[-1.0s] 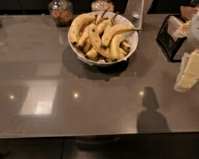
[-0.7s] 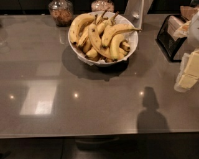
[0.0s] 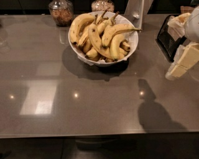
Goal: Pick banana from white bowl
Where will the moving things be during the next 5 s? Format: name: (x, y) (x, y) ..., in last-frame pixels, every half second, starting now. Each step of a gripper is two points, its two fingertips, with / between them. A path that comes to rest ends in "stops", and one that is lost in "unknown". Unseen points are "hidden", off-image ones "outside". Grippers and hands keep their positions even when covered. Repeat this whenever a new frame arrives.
robot gripper: (169, 78)/(169, 24) (153, 64)/(152, 15) (144, 57)/(142, 10) (139, 52)/(135, 6) (134, 48)/(129, 1) (130, 40)/(124, 8) (127, 34)/(123, 16) (126, 36)/(122, 16) (126, 38)/(120, 18) (125, 36)/(119, 20) (124, 33)/(121, 20)

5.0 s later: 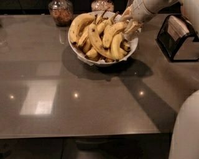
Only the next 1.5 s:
spotted yellow banana: (117, 30) (121, 27) (124, 24) (127, 22)
robot gripper: (124, 33)/(121, 20) (129, 31)/(127, 18) (134, 29)/(133, 16) (138, 28)/(138, 15)

